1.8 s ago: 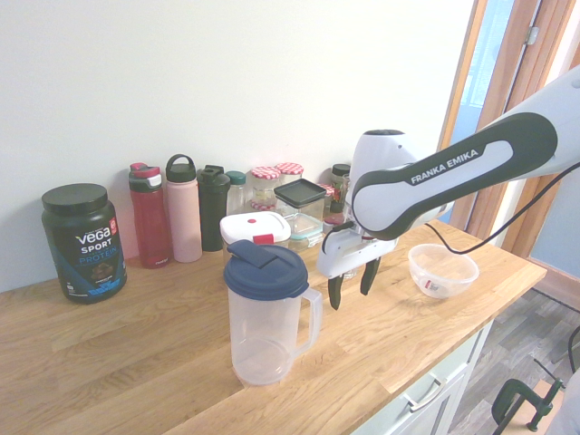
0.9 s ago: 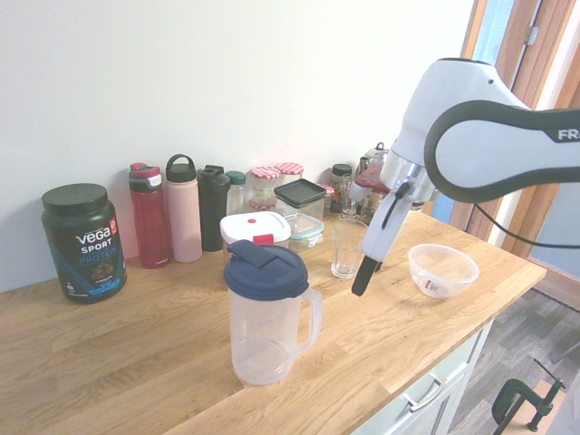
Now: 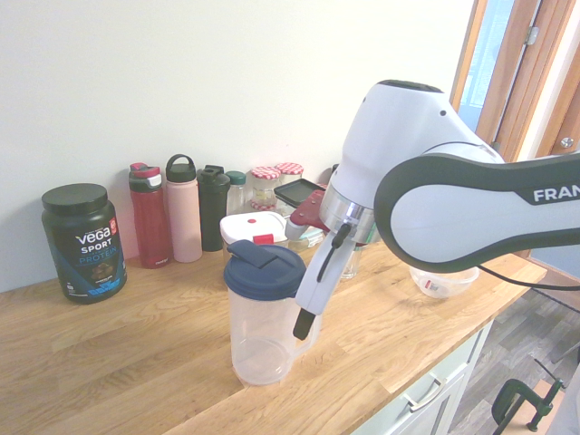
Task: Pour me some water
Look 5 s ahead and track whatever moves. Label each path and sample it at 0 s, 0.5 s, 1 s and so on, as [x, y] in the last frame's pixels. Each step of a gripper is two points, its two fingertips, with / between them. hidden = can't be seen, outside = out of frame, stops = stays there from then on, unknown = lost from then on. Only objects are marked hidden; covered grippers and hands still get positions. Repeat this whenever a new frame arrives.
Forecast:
clear pitcher with blue lid: [267, 314] [267, 314] [267, 315] [267, 317] [316, 269] [377, 208] [393, 178] [390, 166] [382, 179] [376, 198] [375, 203]
robot gripper: [298, 338]/[316, 309] [293, 329]/[305, 308] [297, 324]/[306, 310] [302, 320]/[307, 311] [351, 266]/[352, 260] [411, 201]/[407, 196] [425, 169]/[419, 166] [419, 156]/[414, 154] [408, 168]/[403, 166] [399, 184]/[394, 182] [397, 187]/[392, 184]

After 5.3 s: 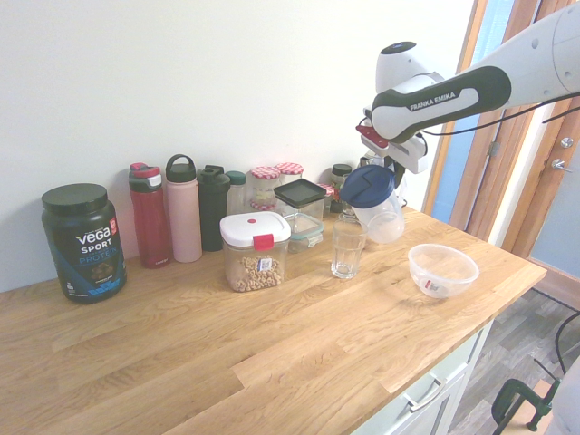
clear pitcher with blue lid: [374, 203] [385, 206] [387, 200] [388, 191] [388, 183] [400, 202] [412, 220] [337, 258] [284, 289] [262, 307] [256, 305]
robot gripper: [396, 188]/[391, 185] [405, 189]/[400, 186] [408, 183]/[403, 180] [410, 174]/[405, 172] [412, 166]/[407, 163] [430, 188]/[425, 184] [449, 209]/[442, 204] [372, 256]/[372, 249] [319, 291]/[323, 284] [300, 310]/[304, 301] [299, 313]/[303, 300]

